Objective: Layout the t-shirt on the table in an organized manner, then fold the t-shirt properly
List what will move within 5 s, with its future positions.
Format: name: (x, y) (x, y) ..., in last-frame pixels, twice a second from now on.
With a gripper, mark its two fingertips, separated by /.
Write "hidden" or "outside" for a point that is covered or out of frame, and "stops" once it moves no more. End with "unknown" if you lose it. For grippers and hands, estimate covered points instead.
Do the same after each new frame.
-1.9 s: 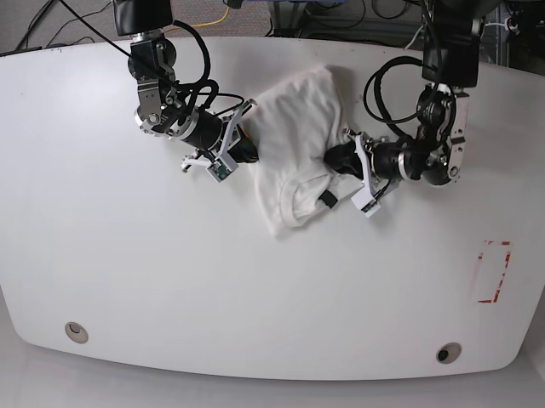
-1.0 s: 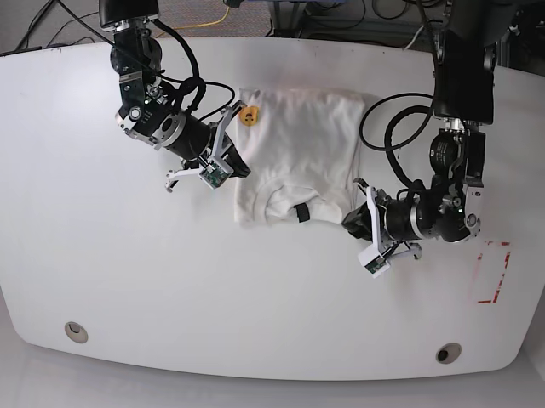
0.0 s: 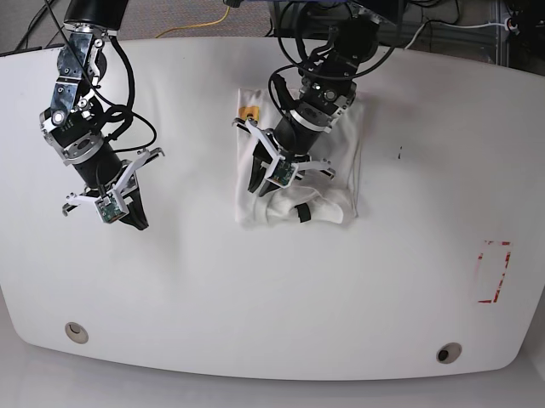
white t-shirt: (298, 156) (318, 165) (390, 166) (462, 167) (468, 163) (473, 160) (505, 162) (513, 162) (513, 162) (514, 162) (521, 156)
robot's left gripper: (260, 198)/(254, 195) (289, 184)/(283, 182) (380, 186)/(374, 183) (442, 201)/(436, 199) (416, 193)/(410, 192) (426, 154)/(420, 154) (485, 130)/(480, 130) (484, 137)/(478, 136) (451, 210)/(446, 209) (468, 205)/(463, 204) (509, 185)/(504, 185)
robot's right gripper: (142, 230)/(141, 231) (142, 226)/(142, 227) (147, 221)/(146, 221) (148, 216)/(147, 216) (149, 217)/(148, 218) (150, 212)/(149, 213) (151, 207)/(150, 208) (151, 209)/(150, 209) (158, 209)/(158, 209) stops

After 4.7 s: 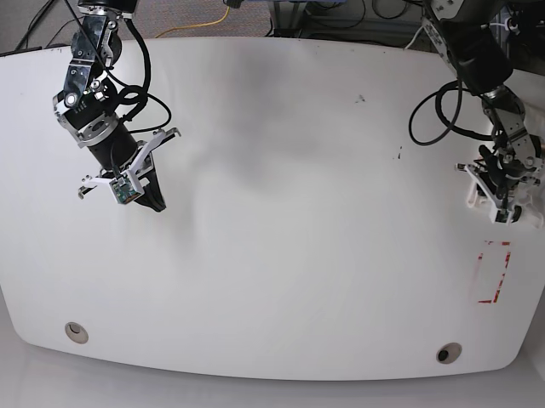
white t-shirt: (514, 161) (525, 153) (531, 148) stops
robot's left gripper: (490, 197)/(485, 196) (509, 183)/(505, 182) (497, 210)/(492, 209) (534, 236)/(528, 235) (463, 269)/(456, 269) (396, 226)/(390, 226) (393, 121)/(386, 119) (394, 22)/(387, 20) (398, 5)/(392, 3) outside outside
robot's right gripper: (160, 211)/(159, 212) (161, 210)/(160, 211) (166, 206)/(165, 207) (167, 206)/(166, 207) (149, 227)/(148, 228) (102, 198)/(101, 198) (103, 121)/(102, 121) (114, 44)/(113, 44) outside outside outside

